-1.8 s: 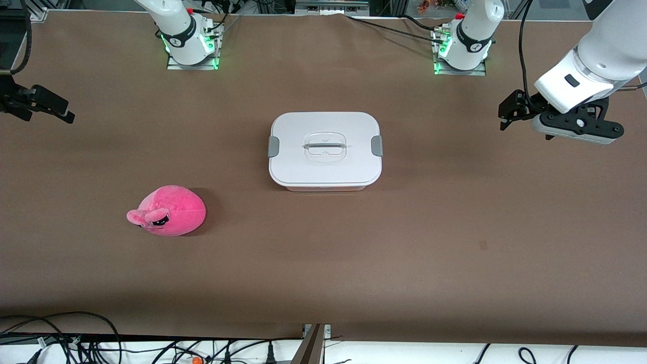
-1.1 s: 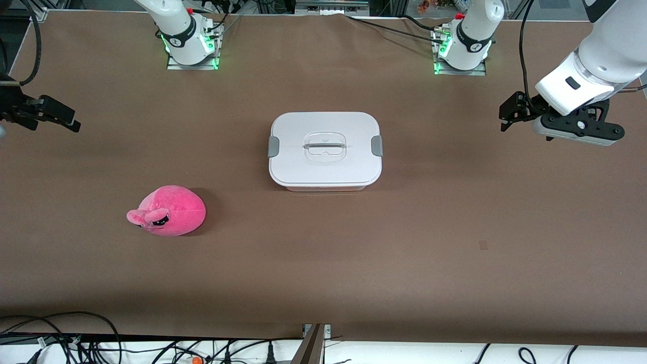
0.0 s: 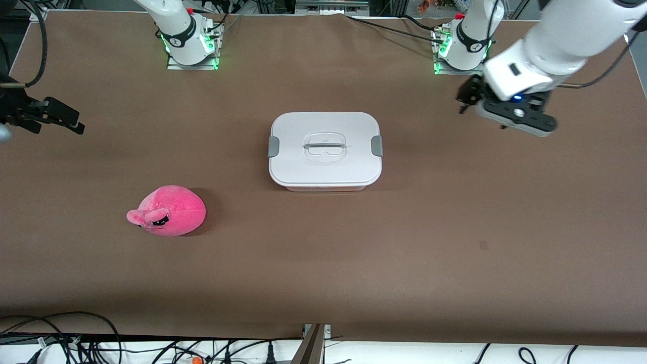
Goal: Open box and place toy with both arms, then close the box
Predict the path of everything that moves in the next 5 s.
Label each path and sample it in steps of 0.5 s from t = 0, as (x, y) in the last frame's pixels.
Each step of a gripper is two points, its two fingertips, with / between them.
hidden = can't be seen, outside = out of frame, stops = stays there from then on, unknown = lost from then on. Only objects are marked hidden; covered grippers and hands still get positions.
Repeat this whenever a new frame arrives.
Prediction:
white box lid with gray clips: (326, 149) (326, 149) (326, 149) (326, 149) (336, 147) (386, 137) (435, 127) (485, 123) (499, 129) stops
pink plush toy: (169, 210) (169, 210) (169, 210) (169, 210) (170, 210) (176, 207) (182, 204) (198, 193) (245, 167) (281, 145) (296, 144)
robot's left gripper: (463, 111)/(502, 124) (362, 113)/(389, 135) (317, 130)/(333, 156) (321, 142)/(325, 162) (323, 142)/(323, 145) (324, 127)/(324, 129) (402, 108)/(402, 110) (490, 116)/(491, 119) (492, 122)/(493, 124) stops
robot's right gripper: (40, 129)/(81, 130) (55, 137)/(94, 136) (91, 178)/(126, 175) (127, 201)/(158, 197) (140, 209)/(168, 205) (150, 211)/(162, 209) (148, 210)/(151, 210) (182, 191)/(185, 189) (236, 159)/(238, 156) (286, 132)/(287, 129) (302, 135)/(303, 133)

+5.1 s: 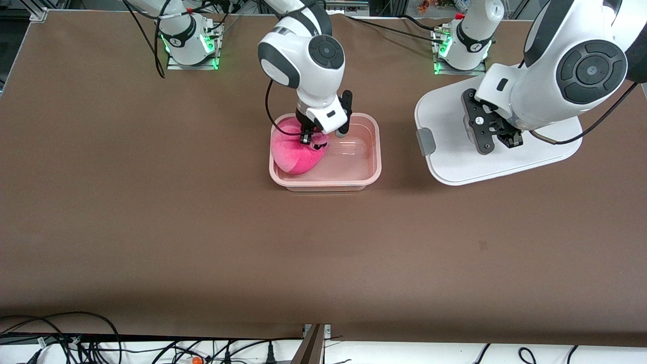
white box lid with gray clips: (498, 129) (499, 130) (499, 130) (498, 130) (464, 135) (405, 140) (336, 146) (325, 152) stops
pink plush toy: (299, 147) (305, 159) (313, 159) (318, 159) (318, 159) hidden hidden hidden hidden hidden hidden
robot's left gripper: (494, 122)/(495, 125) (495, 123)/(496, 125) (495, 123)/(496, 126) (494, 123)/(495, 126) (466, 126)/(467, 129) (381, 138)/(381, 141) (325, 143)/(325, 146) (324, 152)/(324, 154) (322, 146)/(322, 148) stops
robot's right gripper: (304, 139)/(304, 137) (308, 159)/(309, 156) (320, 175)/(328, 157) (310, 184)/(325, 161) (220, 181)/(251, 160) (130, 164)/(169, 152) (57, 123)/(99, 121) (50, 123)/(91, 122) (52, 135)/(94, 131) (57, 141)/(98, 136) (59, 142)/(101, 136)

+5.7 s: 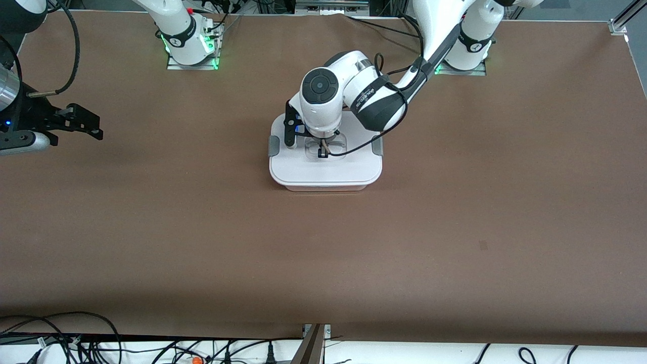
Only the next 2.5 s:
robot's left gripper: (324, 144)/(324, 147) (328, 135)/(328, 152) (360, 103)/(379, 131) (460, 118)/(498, 140) (526, 136)/(569, 148) (534, 136)/(575, 143)

